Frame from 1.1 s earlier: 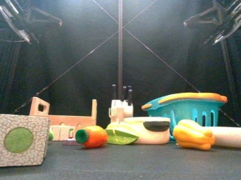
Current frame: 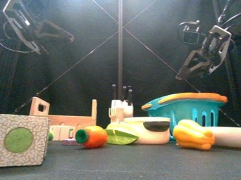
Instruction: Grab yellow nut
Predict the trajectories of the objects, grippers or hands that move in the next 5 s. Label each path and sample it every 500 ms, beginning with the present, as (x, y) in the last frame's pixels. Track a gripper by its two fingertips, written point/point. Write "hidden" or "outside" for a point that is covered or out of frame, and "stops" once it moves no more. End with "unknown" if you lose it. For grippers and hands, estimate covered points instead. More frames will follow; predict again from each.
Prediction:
teal basket with orange handles: (185, 115) (189, 115) (193, 114) (192, 116) (189, 116) stops
left gripper: (48, 54)/(72, 39) (47, 58)/(72, 44) (47, 62)/(72, 50) (46, 64)/(73, 52) (46, 64)/(73, 52) (46, 65)/(72, 53) (45, 66)/(71, 55) (44, 67)/(70, 56) stops
right gripper: (179, 79)/(177, 77) (182, 98)/(180, 95) (185, 117)/(183, 113) (181, 119)/(179, 116) (181, 112)/(178, 110) (185, 116)/(180, 114) (187, 125)/(180, 122) (189, 133)/(179, 129) (188, 138)/(179, 134) (184, 139)/(178, 136) (179, 135)/(176, 133)

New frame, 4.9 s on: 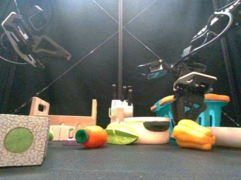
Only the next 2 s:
yellow nut: (176, 135) (175, 128) (174, 125) (173, 124) (172, 123)
right gripper: (180, 136)/(176, 134) (178, 130)/(175, 128) (177, 126)/(174, 124) (176, 126)/(173, 123) (176, 125)/(172, 123)

